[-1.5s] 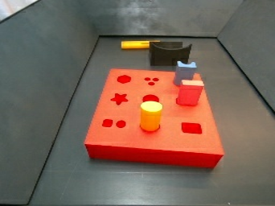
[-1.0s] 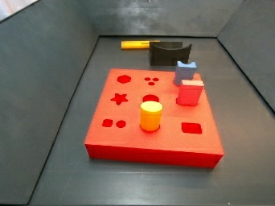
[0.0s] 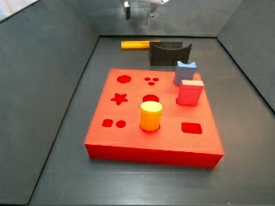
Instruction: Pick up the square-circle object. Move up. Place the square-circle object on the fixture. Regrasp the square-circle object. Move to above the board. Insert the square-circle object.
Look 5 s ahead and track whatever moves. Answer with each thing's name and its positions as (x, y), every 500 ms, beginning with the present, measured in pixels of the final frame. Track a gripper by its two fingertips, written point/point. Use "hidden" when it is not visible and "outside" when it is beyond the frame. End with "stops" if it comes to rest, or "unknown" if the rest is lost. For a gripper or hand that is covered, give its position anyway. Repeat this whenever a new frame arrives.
yellow two-pronged square-circle peg: (140, 45) (140, 45) (140, 45) (140, 45) (140, 45) (140, 45) (139, 45) (140, 44) (141, 38) (142, 30) (143, 21)
gripper: (149, 25)/(130, 20) (144, 34)/(130, 28) (137, 36)/(126, 29) (130, 41)/(124, 33) (136, 48)/(132, 39) (134, 52)/(130, 43) (132, 50)/(130, 46) (133, 48)/(132, 44) (133, 43)/(132, 39) (132, 34)/(131, 31) (133, 25)/(132, 22)

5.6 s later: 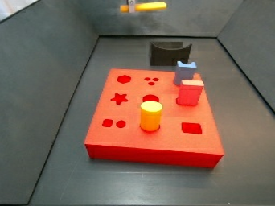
yellow two-pronged square-circle peg: (143, 7) hidden hidden hidden (175, 16) (176, 10) (175, 8) (172, 11) (171, 16) (171, 25) (170, 33)
gripper: (133, 12)/(132, 9) outside (150, 12)/(144, 10) (169, 22)/(158, 21) (185, 25)/(172, 25) (186, 10)/(172, 12) (185, 8)/(171, 10) (185, 8)/(170, 8) (184, 8)/(170, 8) (181, 22)/(168, 21) (179, 42)/(166, 42)

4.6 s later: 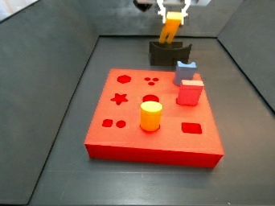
yellow two-pronged square-circle peg: (171, 27) (170, 34) (170, 41) (170, 49) stops
gripper: (181, 26)/(167, 26) (185, 43)/(161, 43) (191, 29)/(161, 29) (195, 5)/(162, 5) (177, 6)/(144, 6) (157, 8)/(124, 7) (148, 41)/(120, 37) (146, 48)/(124, 39) (143, 50)/(128, 35) (140, 51)/(134, 31) (137, 52)/(137, 29)

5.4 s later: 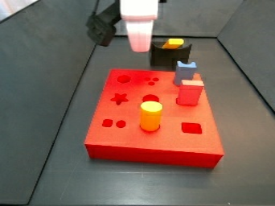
yellow two-pronged square-circle peg: (170, 49) (170, 49) (170, 49) (170, 49) (171, 36) (168, 21) (159, 4) (151, 1) (131, 2) (119, 3) (118, 4)
gripper: (144, 51)/(145, 27) (157, 51)/(157, 27) (166, 52)/(166, 28) (174, 52)/(173, 28) (176, 41)/(176, 27) (173, 22)/(173, 11) outside outside outside outside outside

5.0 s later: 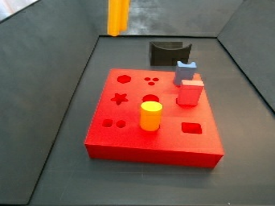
yellow two-pronged square-circle peg: (118, 4) (122, 6) (124, 10) (127, 23) (134, 40) (135, 50) (126, 71) (119, 84) (115, 88) (111, 89) (109, 88)
gripper: outside outside outside outside (149, 20)/(131, 12) (145, 37)/(135, 27) (134, 51)/(133, 38) (121, 72)/(126, 57) (117, 78)/(124, 63) (103, 77)/(111, 63) (107, 79)/(114, 65)

